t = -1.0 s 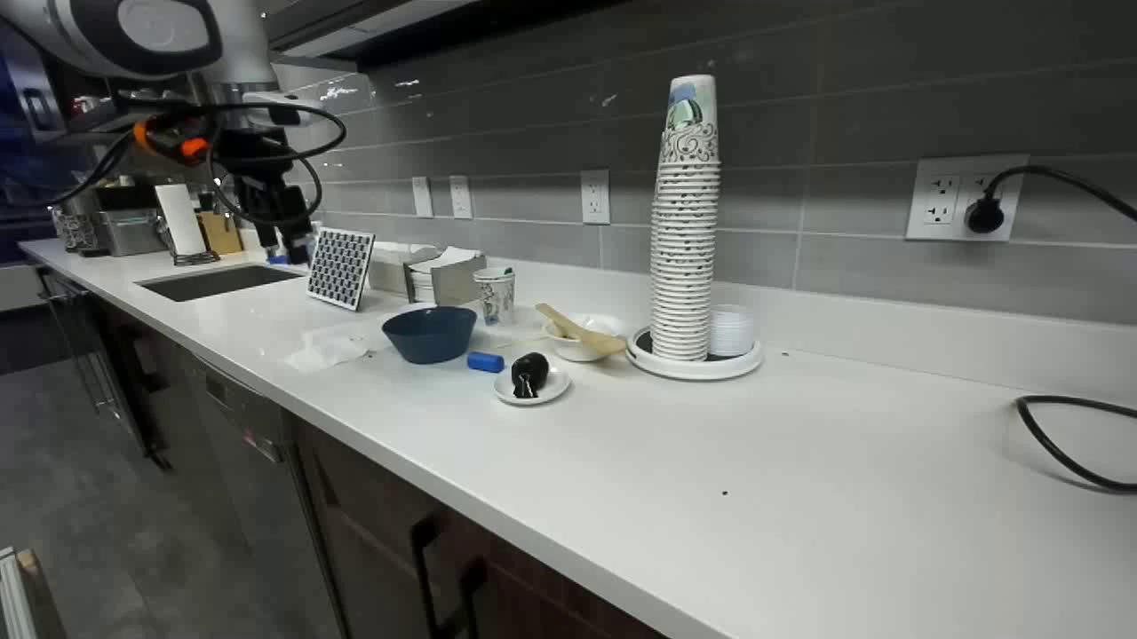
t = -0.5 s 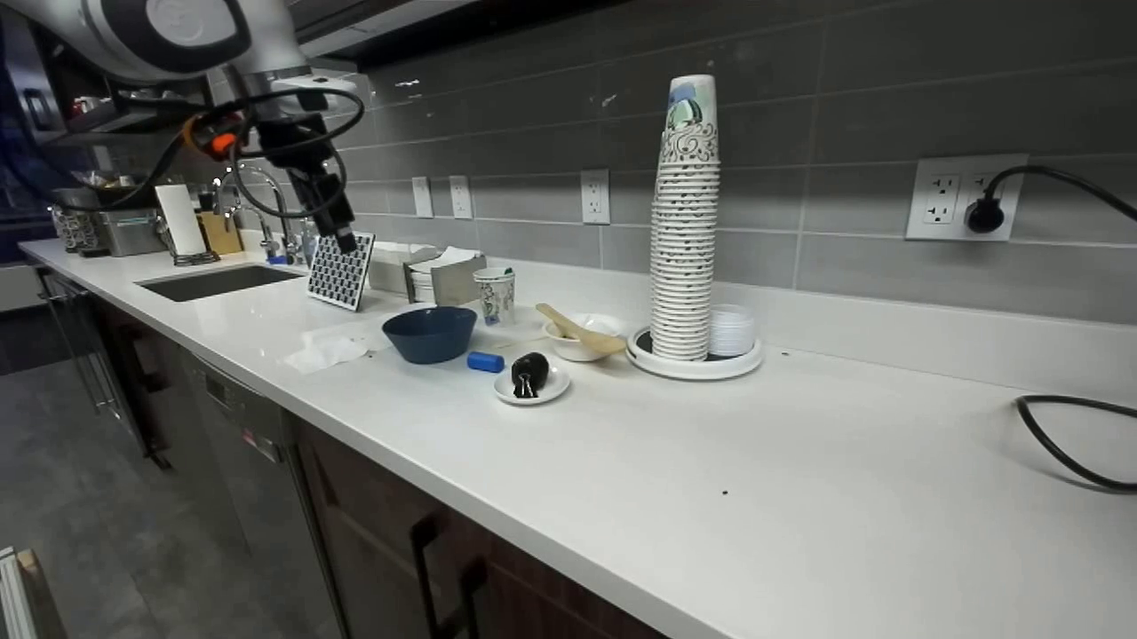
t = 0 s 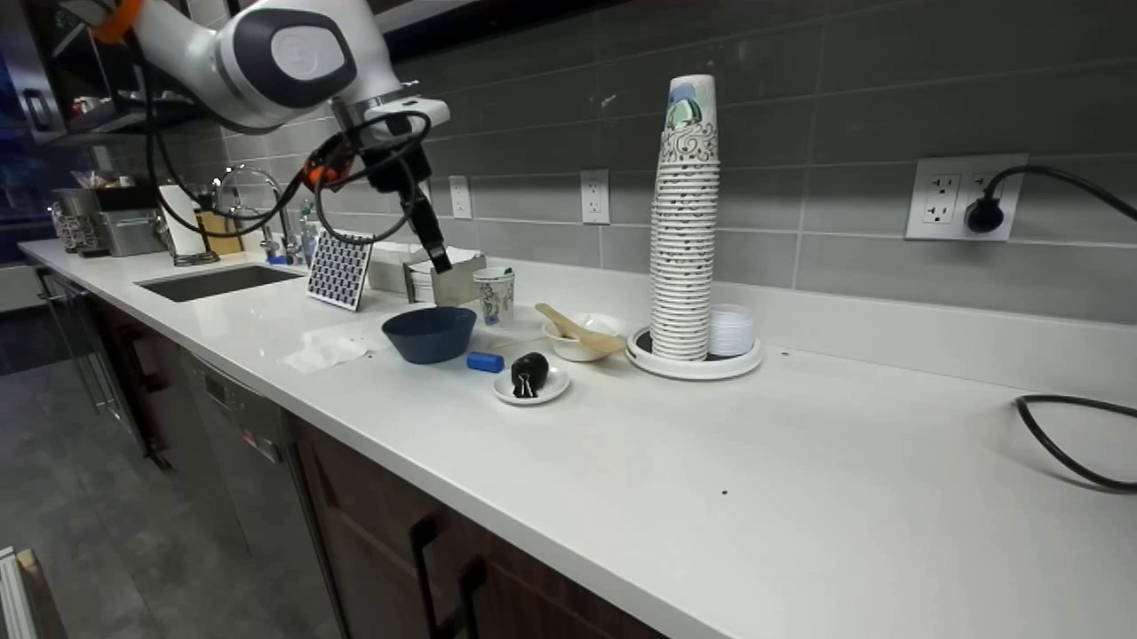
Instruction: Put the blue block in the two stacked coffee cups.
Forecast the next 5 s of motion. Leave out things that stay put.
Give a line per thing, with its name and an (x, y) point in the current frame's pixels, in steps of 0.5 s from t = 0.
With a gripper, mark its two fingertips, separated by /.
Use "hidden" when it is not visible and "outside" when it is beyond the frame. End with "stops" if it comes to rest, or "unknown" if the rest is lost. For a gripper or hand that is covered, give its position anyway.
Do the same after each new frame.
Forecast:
blue block: (485, 362) (485, 362) (485, 362) (485, 362) (485, 362) (485, 362) (486, 362) (487, 360) (493, 327) (488, 293) (481, 257)
gripper: (445, 269)/(436, 253) (447, 273)/(446, 257) (458, 332)/(477, 314) (443, 351)/(471, 335) (456, 350)/(481, 329) (473, 366)/(496, 342) (483, 376)/(501, 356) (491, 375)/(499, 365) (498, 344)/(505, 334) (504, 279)/(506, 268) (494, 252)/(489, 243)

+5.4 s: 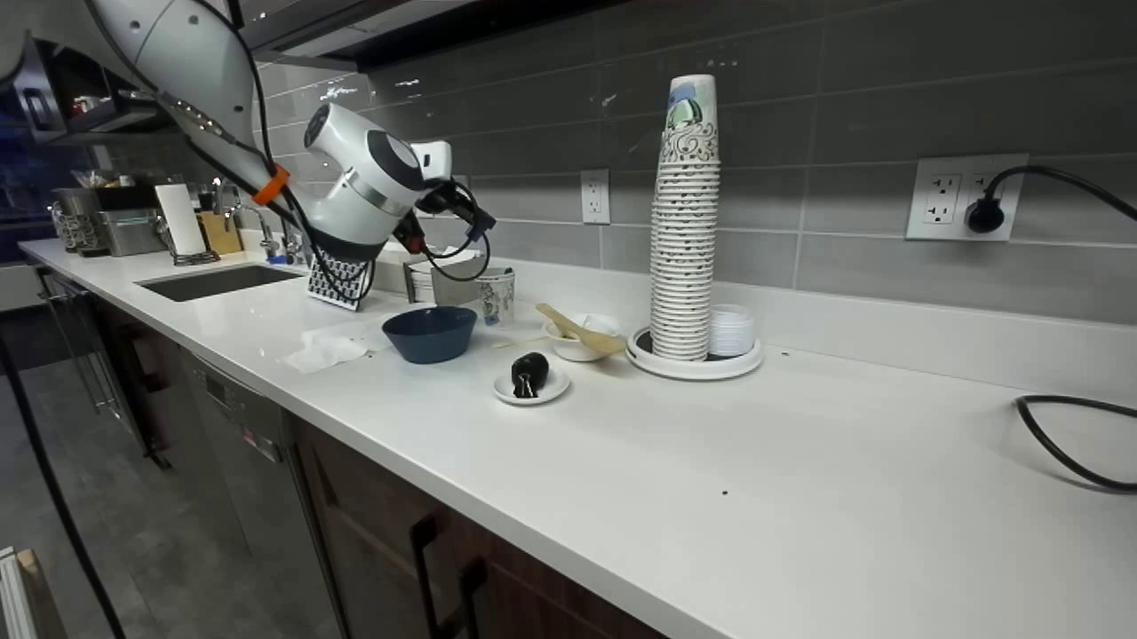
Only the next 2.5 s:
blue block: (476, 229) (489, 261) hidden hidden hidden hidden
gripper: (491, 225)/(482, 217) (500, 257)/(489, 249) (500, 263)/(481, 244) (517, 220)/(509, 200) (454, 233)/(461, 213) (382, 219)/(405, 184)

